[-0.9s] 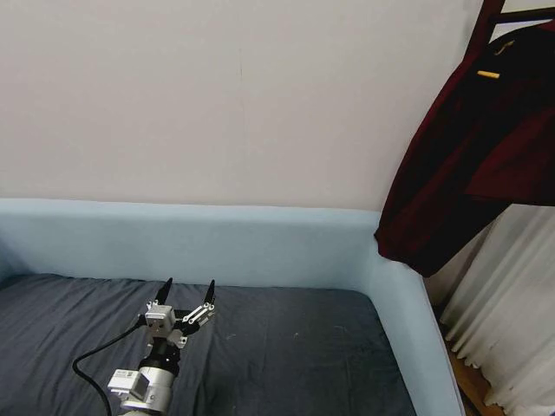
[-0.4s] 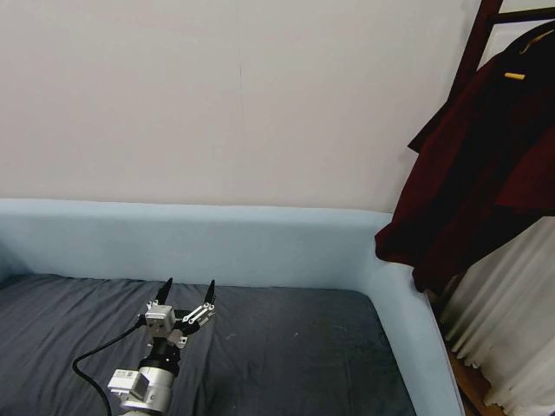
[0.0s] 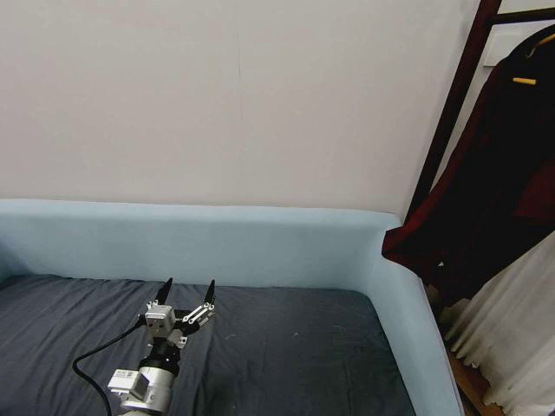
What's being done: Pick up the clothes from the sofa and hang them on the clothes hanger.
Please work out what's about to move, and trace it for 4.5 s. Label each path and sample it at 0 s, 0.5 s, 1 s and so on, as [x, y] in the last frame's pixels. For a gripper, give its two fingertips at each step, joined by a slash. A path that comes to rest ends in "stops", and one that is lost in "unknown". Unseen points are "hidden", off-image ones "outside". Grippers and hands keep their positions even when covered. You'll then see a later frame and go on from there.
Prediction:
dark red shirt on a yellow hanger: [498, 170] [476, 151] [471, 147] [467, 143] [463, 139] [457, 147] [450, 158] stops
robot's right gripper: outside [549, 17]/[545, 21] [543, 25]/[540, 29] [512, 44]/[509, 47] [517, 29]/[513, 32] [510, 50]/[506, 52] [499, 37]/[477, 50] [485, 27]/[436, 53] [440, 125]/[397, 136] [475, 269]/[428, 270]

